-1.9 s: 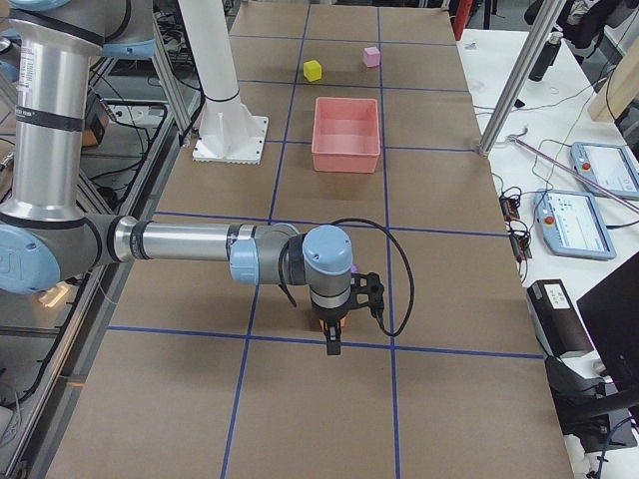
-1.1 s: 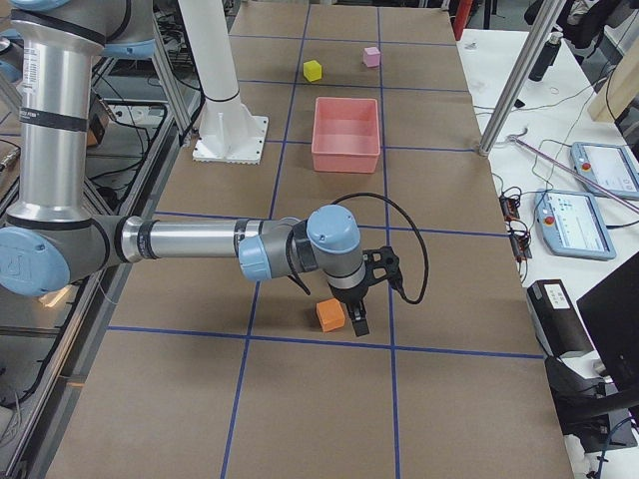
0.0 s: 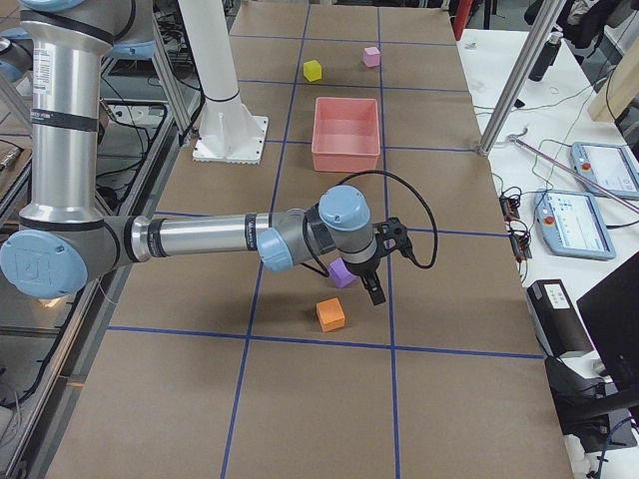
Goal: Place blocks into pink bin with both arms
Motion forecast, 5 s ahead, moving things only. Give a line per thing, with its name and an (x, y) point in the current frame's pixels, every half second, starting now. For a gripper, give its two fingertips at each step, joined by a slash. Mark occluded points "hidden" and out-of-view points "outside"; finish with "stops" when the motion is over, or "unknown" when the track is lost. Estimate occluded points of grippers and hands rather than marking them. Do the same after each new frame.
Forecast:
pink block: (371, 57) (371, 57) (371, 57) (371, 57) (372, 56) (374, 55) (376, 53) (375, 55) (367, 71) (356, 99) (345, 126)
robot's left gripper: outside/(375, 2) (381, 9)/(381, 15) (377, 32)/(380, 41) (374, 40)/(376, 50) (371, 46)/(373, 56) (370, 50)/(371, 60) (372, 51)/(373, 57) (376, 46)/(376, 52) (359, 71)/(360, 76) (343, 94)/(343, 101) (350, 62)/(347, 74)
robot's right gripper: (364, 268)/(378, 299) (367, 262)/(380, 293) (367, 262)/(379, 293) (366, 263)/(379, 294) (366, 263)/(379, 294) (365, 265)/(377, 295) (364, 265)/(377, 296) (364, 264)/(376, 295) (365, 262)/(377, 293) (367, 253)/(378, 283) (364, 241)/(375, 270)

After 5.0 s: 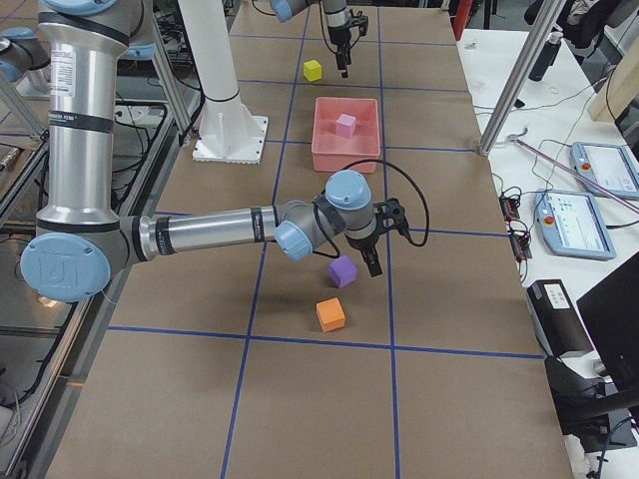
purple block: (342, 271) (342, 271) (342, 272) (342, 272) (347, 266) (355, 257) (371, 200) (375, 166) (369, 156) (363, 147) (363, 147)
robot's left gripper: (349, 65)/(346, 77) (374, 22)/(365, 34) (384, 9)/(374, 21) (385, 10)/(375, 21) (385, 10)/(375, 22) (385, 11)/(375, 22) (383, 12)/(376, 24) (380, 20)/(375, 31) (373, 34)/(368, 45) (363, 46)/(356, 55) (346, 49)/(340, 57)
robot's right gripper: (365, 242)/(376, 270) (352, 243)/(365, 268) (341, 248)/(356, 271) (335, 254)/(350, 275) (333, 265)/(347, 287) (346, 254)/(354, 269) (369, 200)/(374, 215) (370, 136)/(370, 150) (359, 112)/(356, 127) (361, 100)/(358, 117) (374, 110)/(373, 128)

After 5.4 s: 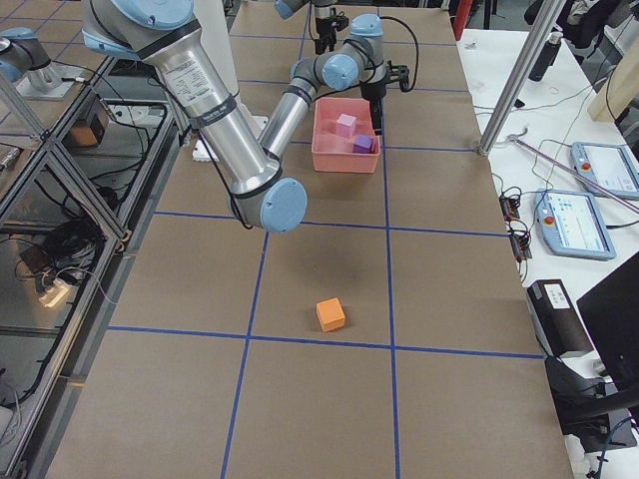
yellow block: hidden hidden hidden (313, 71) (313, 71) (313, 71) (314, 70) (319, 70) (333, 76) (348, 81) (353, 95)
robot's left gripper: (331, 56)/(322, 63) (324, 58)/(311, 64) (325, 58)/(310, 63) (323, 59)/(307, 64) (319, 63)/(303, 68) (320, 68)/(304, 74) (317, 72)/(306, 76) (324, 70)/(314, 73) (349, 70)/(341, 76) (358, 75)/(352, 82) (349, 95)/(345, 102)
robot's right gripper: (378, 117)/(379, 135) (381, 126)/(384, 144) (382, 133)/(387, 152) (383, 135)/(388, 154) (383, 137)/(388, 156) (382, 138)/(387, 157) (384, 138)/(389, 157) (386, 152)/(394, 172) (380, 185)/(390, 208) (362, 228)/(372, 253) (336, 261)/(346, 288)

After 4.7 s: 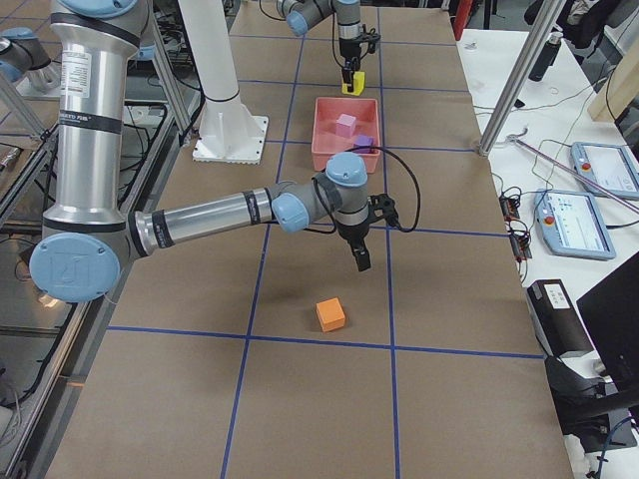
yellow block: (353, 83) (352, 104) (351, 124) (350, 139) stops
orange block: (330, 314) (330, 314) (330, 314) (330, 314) (330, 315) (330, 316) (332, 314) (353, 291) (363, 252) (363, 194) (363, 136)
robot's left gripper: (355, 84)/(350, 91) (349, 97)/(344, 107) (351, 90)/(342, 102) (350, 88)/(341, 100) (350, 88)/(341, 100) (349, 88)/(341, 100) (350, 88)/(341, 100) (349, 89)/(341, 100) (350, 88)/(342, 100) (369, 70)/(359, 81) (382, 50)/(371, 60)
robot's right gripper: (352, 243)/(362, 269) (328, 272)/(339, 300) (329, 289)/(341, 318) (334, 295)/(345, 323) (333, 291)/(343, 320) (330, 300)/(339, 327) (328, 303)/(337, 327) (341, 293)/(348, 310) (378, 240)/(383, 257) (387, 171)/(389, 187) (372, 128)/(370, 141)

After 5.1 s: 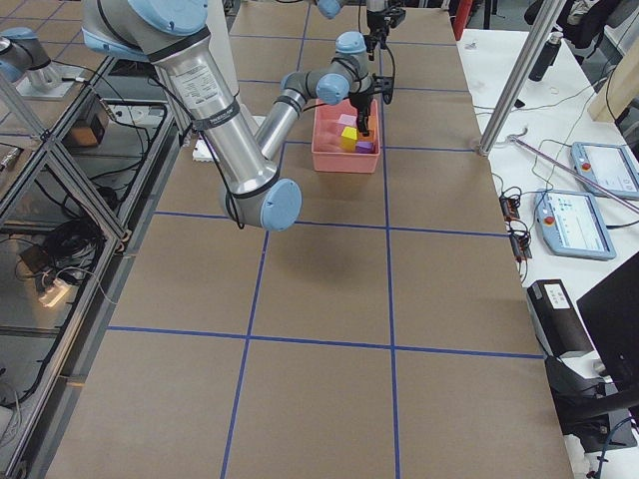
orange block: (363, 124) (355, 143) (352, 150) stops
robot's left gripper: (383, 49)/(372, 60) (382, 49)/(372, 59) (379, 42)/(370, 54) (381, 16)/(373, 27) outside outside outside outside outside stops
robot's right gripper: (368, 123)/(366, 136) (363, 111)/(360, 129) (376, 120)/(377, 137) (394, 151)/(401, 170) (391, 211)/(405, 234) (359, 265)/(371, 295) (343, 281)/(353, 313) (341, 283)/(350, 315) (339, 289)/(346, 322) (331, 297)/(336, 331) (329, 298)/(334, 332)

